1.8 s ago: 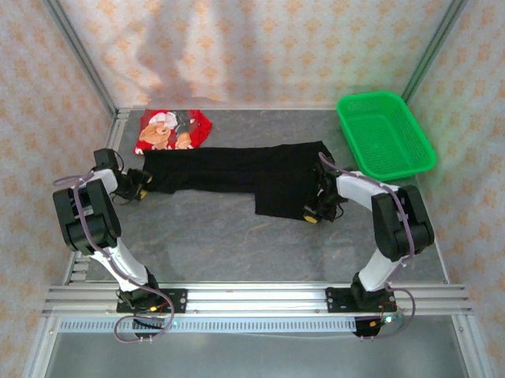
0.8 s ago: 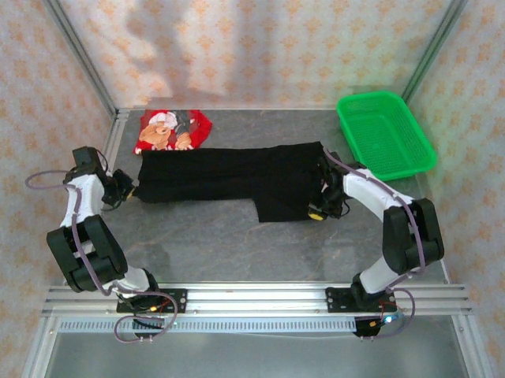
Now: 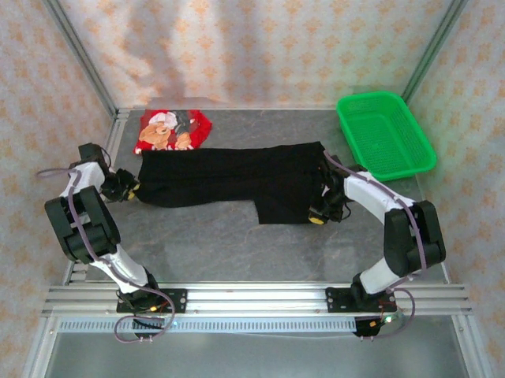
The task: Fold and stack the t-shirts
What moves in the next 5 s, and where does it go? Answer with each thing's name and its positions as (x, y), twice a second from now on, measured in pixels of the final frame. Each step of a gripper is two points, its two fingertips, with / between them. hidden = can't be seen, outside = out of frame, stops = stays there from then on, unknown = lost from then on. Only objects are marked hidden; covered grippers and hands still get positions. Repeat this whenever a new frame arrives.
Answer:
black t-shirt: (242, 180) (241, 180) (241, 180) (241, 180) (241, 180) (241, 180) (241, 180) (241, 180) (241, 180) (240, 188) (243, 194)
robot's left gripper: (134, 193)/(137, 188) (132, 182)/(140, 170) (127, 208)/(132, 198) (131, 211)/(136, 199) (127, 217)/(131, 210) (128, 212)/(133, 203) (130, 203)/(134, 195) (133, 199)/(136, 193) (129, 195)/(129, 195) (134, 222)/(134, 222) (139, 230)/(139, 230)
robot's right gripper: (314, 220)/(314, 220) (312, 221)/(312, 221) (312, 222)/(312, 222) (312, 223)/(312, 223) (312, 222)/(312, 222) (312, 222)/(312, 222) (312, 222)/(312, 222) (312, 222)/(312, 222) (316, 217)/(316, 217) (331, 217)/(331, 217) (338, 240)/(338, 240)

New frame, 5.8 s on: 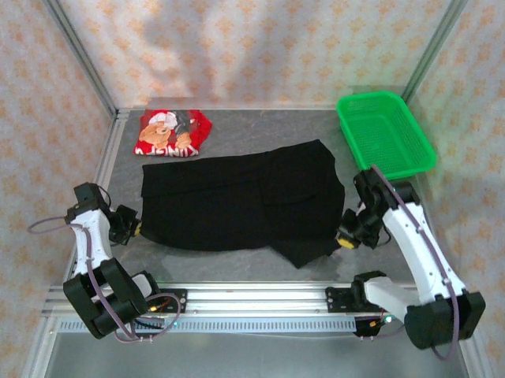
black t-shirt: (248, 202) (250, 193) (249, 186) (247, 184) stops
robot's left gripper: (138, 227)/(138, 227) (133, 209)/(133, 209) (130, 199)/(130, 199) (132, 203)/(132, 203) (133, 203)/(133, 203) (127, 197)/(135, 182) (146, 175)/(159, 156) (179, 197)/(197, 183) (185, 200)/(203, 187) (180, 191)/(198, 178) (178, 191)/(197, 179)
robot's right gripper: (343, 243)/(343, 243) (332, 187)/(332, 187) (328, 164)/(328, 164) (325, 155)/(325, 155) (321, 148)/(321, 148) (313, 145)/(313, 145) (288, 135)/(293, 141) (298, 147)/(305, 156) (285, 175)/(292, 183) (287, 179)/(293, 187) (276, 158)/(280, 165)

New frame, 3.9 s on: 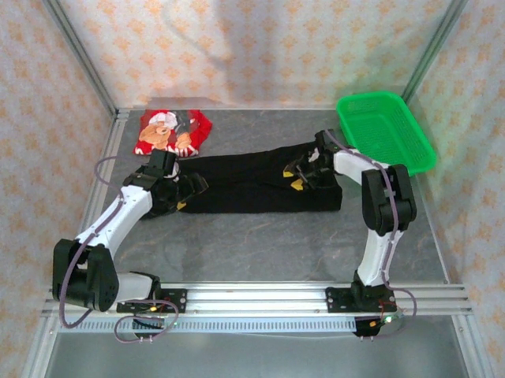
robot's left gripper: (185, 201)/(203, 188) (180, 193)/(199, 180) (178, 190)/(197, 178) (176, 197)/(195, 185) (154, 213)/(173, 198) (141, 216)/(156, 199) (137, 211)/(146, 196) (141, 199)/(145, 191) (141, 184)/(141, 184) (141, 185)/(150, 176) (151, 200)/(157, 193)
robot's right gripper: (286, 176)/(292, 184) (287, 179)/(294, 188) (280, 166)/(284, 172) (264, 128)/(265, 139) (272, 130)/(277, 142) (277, 157)/(288, 169) (281, 174)/(295, 184) (283, 178)/(297, 188) (302, 191)/(318, 198) (311, 192)/(329, 196) (310, 182)/(328, 188)

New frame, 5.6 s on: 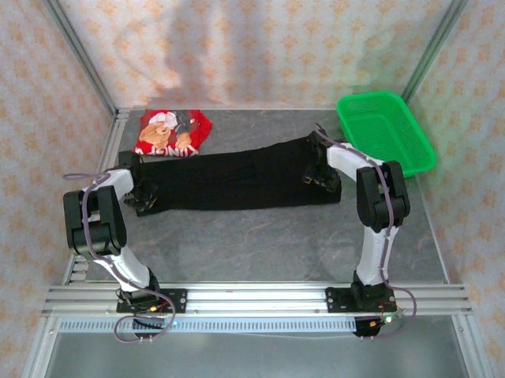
black t-shirt: (245, 179) (248, 180) (249, 180) (248, 180) (240, 179) (230, 178) (245, 183) (254, 187) stops
robot's left gripper: (150, 204)/(150, 203) (150, 213)/(159, 204) (160, 172)/(174, 162) (174, 180)/(186, 175) (171, 198)/(183, 193) (185, 215)/(197, 206) (210, 228)/(224, 219) (232, 237)/(248, 219) (194, 244)/(213, 224) (193, 259)/(208, 247) (193, 259)/(208, 250)
robot's right gripper: (312, 182)/(328, 188) (319, 182)/(336, 188) (305, 171)/(323, 180) (300, 180)/(316, 190) (300, 159)/(315, 169) (278, 118)/(289, 131) (277, 118)/(289, 131) (287, 135)/(301, 148) (272, 228)/(288, 238) (262, 253)/(275, 259) (260, 256)/(272, 262)

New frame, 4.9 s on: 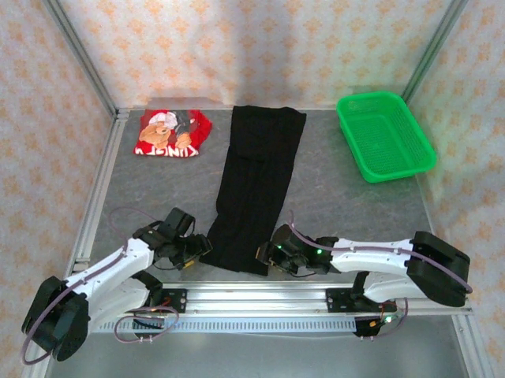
black t-shirt: (255, 187) (255, 187) (255, 187) (256, 187) (259, 187) (261, 192) (262, 193) (264, 178) (265, 168) stops
robot's left gripper: (193, 259)/(208, 250) (194, 259)/(208, 252) (198, 258)/(211, 252) (202, 256)/(206, 254) (221, 241)/(221, 241) (218, 252)/(218, 252) (213, 257)/(213, 257) (221, 224)/(221, 224) (229, 187)/(229, 187) (226, 174)/(226, 173) (229, 167)/(229, 167)
robot's right gripper: (260, 256)/(272, 262) (260, 260)/(271, 265) (262, 262)/(271, 266) (264, 264)/(264, 264) (271, 264)/(271, 264) (282, 269)/(282, 269) (288, 270)/(288, 270) (295, 238)/(295, 238) (297, 201)/(297, 201) (297, 183)/(297, 183) (296, 177)/(296, 177)

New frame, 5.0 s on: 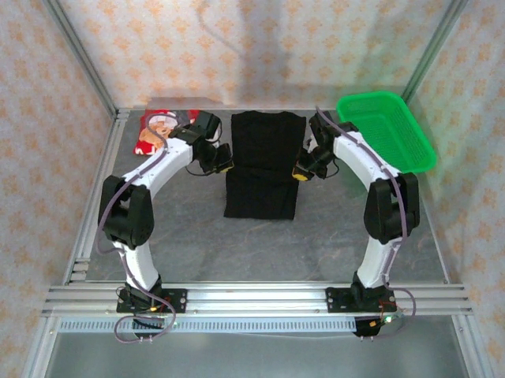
robot's left gripper: (229, 167)/(229, 167) (232, 167)/(232, 167) (228, 146)/(241, 138) (213, 145)/(222, 139) (240, 184)/(242, 183) (251, 163)/(253, 161) (228, 153)/(244, 144) (213, 197)/(228, 189) (220, 205)/(232, 197) (223, 206)/(234, 199) (230, 203)/(233, 201)
robot's right gripper: (296, 177)/(296, 177) (295, 175)/(295, 175) (286, 139)/(295, 147) (298, 160)/(299, 162) (282, 182)/(282, 182) (279, 157)/(280, 159) (289, 147)/(298, 159) (295, 208)/(307, 221) (290, 207)/(299, 218) (284, 201)/(291, 210) (285, 203)/(287, 205)

